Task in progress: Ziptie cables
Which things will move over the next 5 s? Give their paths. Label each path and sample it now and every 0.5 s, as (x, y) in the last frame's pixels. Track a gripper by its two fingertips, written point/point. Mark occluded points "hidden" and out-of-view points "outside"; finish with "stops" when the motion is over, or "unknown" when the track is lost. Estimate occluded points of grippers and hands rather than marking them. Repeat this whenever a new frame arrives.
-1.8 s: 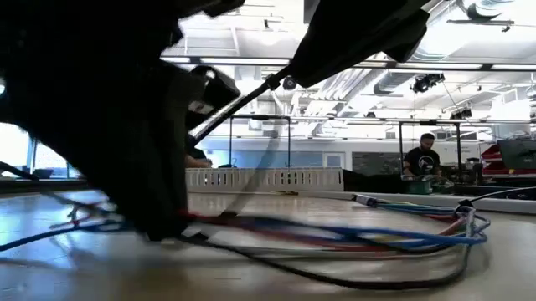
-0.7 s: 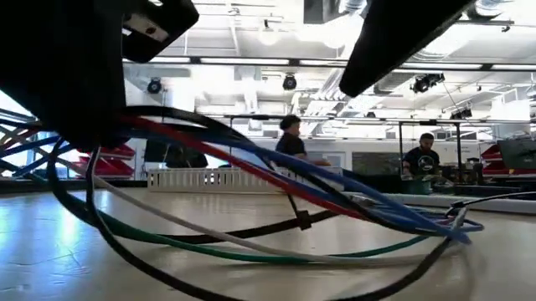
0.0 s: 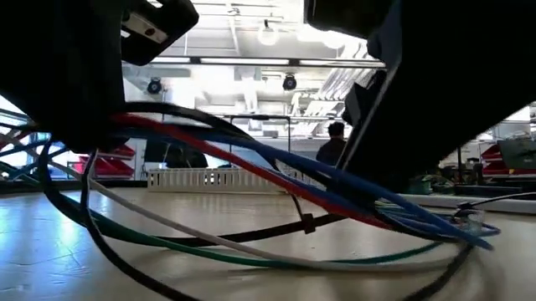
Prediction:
bundle of multicolored cables: (268, 194) (268, 196) (256, 185) (244, 173) (234, 169) (234, 196) (234, 224) (231, 244) (216, 234) (201, 224) (195, 224)
black zip tie: (184, 180) (184, 184) (187, 164) (190, 143) (193, 128) (197, 135) (200, 141) (203, 146) (202, 142) (201, 138) (222, 139)
black zip tie: (476, 205) (481, 205) (468, 205) (454, 205) (444, 205) (444, 204) (444, 203) (439, 202) (412, 201) (385, 199) (377, 197)
left gripper: (88, 150)/(109, 145) (94, 159)/(115, 152) (69, 134)/(88, 128) (44, 110)/(62, 104) (34, 94)/(54, 88) (88, 110)/(123, 104) (143, 127)/(193, 119) (184, 145)/(243, 135) (175, 166)/(220, 155) (166, 188)/(197, 174) (187, 181)/(215, 171)
right gripper: (352, 209)/(331, 196) (332, 242)/(318, 230) (329, 184)/(316, 172) (327, 125)/(315, 113) (325, 79)/(313, 67) outside outside outside outside (275, 243)/(263, 230) (334, 207)/(322, 193)

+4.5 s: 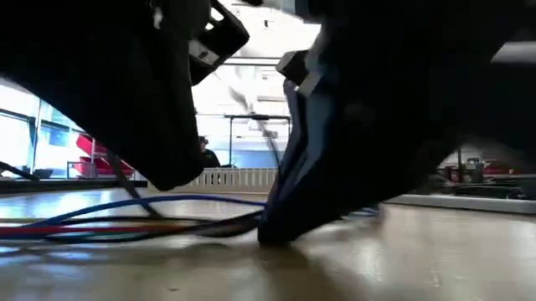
bundle of multicolored cables: (201, 224) (195, 224) (190, 224) (184, 223) stops
black zip tie: (201, 138) (222, 139) (242, 140) (263, 140) (263, 140) (263, 141) (263, 142) stops
black zip tie: (385, 199) (377, 197) (370, 195) (362, 192) stops
left gripper: (166, 188)/(197, 174) (187, 181)/(215, 171) (209, 174)/(233, 168) (230, 167)/(251, 165) (250, 131)/(264, 115) (267, 101)/(275, 75) (272, 96)/(278, 76) (275, 93)/(279, 78) (275, 92)/(278, 80) stops
right gripper: (275, 243)/(263, 230) (334, 207)/(322, 193) (394, 170)/(382, 156) (454, 133)/(441, 120) (446, 132)/(434, 118) (437, 130)/(426, 116) (426, 125)/(416, 113) (419, 123)/(410, 110) outside (299, 75)/(288, 43) (286, 74)/(278, 50)

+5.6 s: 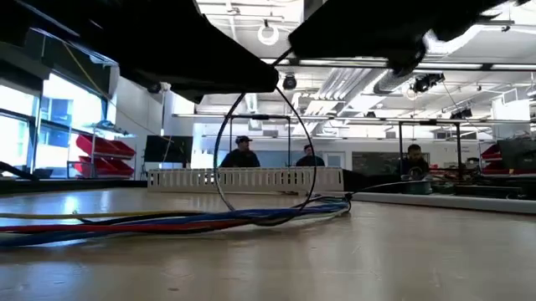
bundle of multicolored cables: (184, 222) (184, 166) (174, 168) (163, 170) (167, 216) (167, 225) stops
black zip tie: (266, 138) (272, 96) (268, 114) (264, 132) (288, 177) (299, 202) (309, 216) (325, 208) (333, 209) (331, 214) (335, 213)
black zip tie: (362, 192) (352, 184) (337, 186) (322, 188) stops
left gripper: (273, 87)/(276, 75) (274, 84)/(276, 72) (253, 126)/(258, 114) (232, 169)/(240, 156) (230, 156)/(238, 148) (234, 189)/(240, 171) (242, 223)/(246, 197) (257, 223)/(265, 202) (267, 223)/(277, 204) (274, 207)/(286, 189) (276, 213)/(286, 200)
right gripper: (296, 55)/(290, 38) (389, 0)/(385, 0) outside outside outside outside (284, 208)/(272, 193) (299, 202)/(290, 187) (305, 212)/(295, 199) (300, 233)/(290, 221) (300, 233)/(290, 221)

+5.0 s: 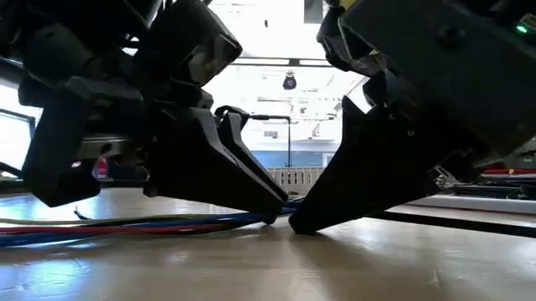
black zip tie: (335, 213) (322, 212) (343, 216) (351, 208) (356, 204) (356, 204) (356, 204) (361, 211) (366, 219) (366, 221) (362, 220)
black zip tie: (325, 191) (323, 190) (315, 187) stops
left gripper: (276, 213)/(286, 200) (271, 219)/(282, 207) (272, 220)/(279, 208) (284, 207)/(289, 198) (291, 199)/(297, 190) (292, 198)/(299, 187) (292, 199)/(301, 186) (300, 209)/(308, 197) (307, 220)/(315, 209) (306, 222)/(314, 212) (300, 219)/(308, 208)
right gripper: (300, 233)/(290, 221) (304, 232)/(295, 220) (380, 232)/(370, 220) (342, 220)/(336, 197) (315, 207)/(310, 185) (312, 180)/(305, 170) (320, 137)/(312, 125) (321, 176)/(314, 163) (321, 215)/(316, 201) (323, 231)/(317, 217) (325, 231)/(318, 217)

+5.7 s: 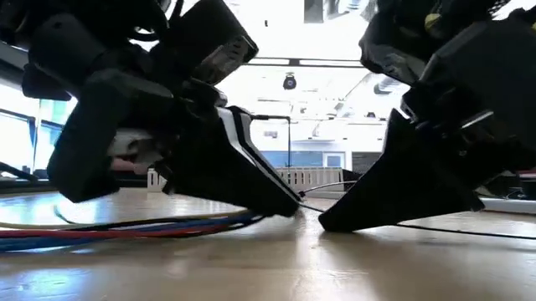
bundle of multicolored cables: (172, 227) (168, 228) (172, 229) (172, 229) (172, 229) (172, 229) (172, 229) (172, 229) (175, 229) (185, 229) (203, 230)
black zip tie: (356, 219) (346, 215) (339, 214) (339, 214) (339, 214) (339, 214) (339, 214) (339, 214) (333, 213) (318, 212) (315, 210)
black zip tie: (315, 189) (312, 189) (314, 189) (314, 189) (314, 189) (314, 189) (314, 189) (314, 189) (323, 190) (344, 194) (380, 200)
white slotted cable duct: (245, 180) (245, 180) (245, 180) (245, 180) (245, 180) (237, 165) (209, 155) (168, 150) (161, 152) (167, 169) (178, 183)
left gripper: (291, 215)/(300, 203) (279, 209)/(288, 198) (259, 162)/(270, 154) (217, 124)/(228, 113) (224, 169)/(221, 164) (219, 162)/(215, 157) (195, 159)/(191, 153) (168, 158)/(165, 152) (174, 162)/(172, 156) (177, 183)/(175, 177) (180, 199)/(179, 192)
right gripper: (328, 231)/(320, 218) (360, 230)/(349, 217) (437, 198)/(411, 187) (467, 138)/(432, 130) (449, 217)/(433, 201) (442, 205)/(425, 194) (467, 148)/(453, 139) (440, 109)/(426, 99) (330, 172)/(313, 165) (329, 188)/(316, 184) (353, 203)/(343, 201)

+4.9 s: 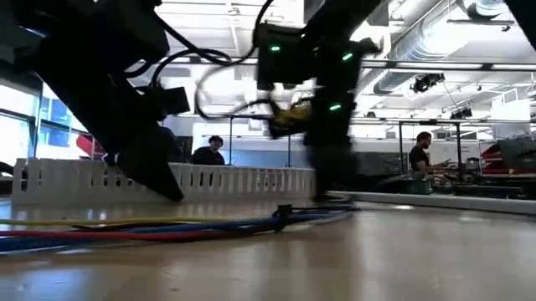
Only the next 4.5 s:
bundle of multicolored cables: (193, 229) (245, 233) (255, 234) (255, 234) (255, 235) (255, 235) (255, 236) (252, 234) (239, 222) (239, 222)
black zip tie: (306, 211) (351, 205) (360, 204) (360, 204) (360, 204) (360, 204) (358, 208) (347, 206) (308, 179) (301, 181)
black zip tie: (362, 196) (453, 214) (471, 217) (471, 217) (471, 217) (467, 217) (461, 217) (445, 214) (398, 203) (398, 203)
white slotted cable duct: (172, 182) (203, 184) (209, 185) stops
left gripper: (179, 200)/(177, 193) (185, 198)/(188, 190) (180, 112)/(187, 104) (171, 134)/(182, 129) (67, 192)/(112, 183) (5, 234)/(51, 223) (7, 247)/(33, 238) (3, 245)/(19, 238) (4, 235)/(18, 225) (21, 239)/(92, 217)
right gripper: (328, 201)/(318, 199) (453, 210)/(440, 207) outside (496, 125)/(473, 121) (491, 163)/(461, 158) (489, 205)/(466, 201) (496, 216)/(481, 214) (501, 217)/(487, 215) (497, 216)/(483, 214) (493, 217)/(480, 215)

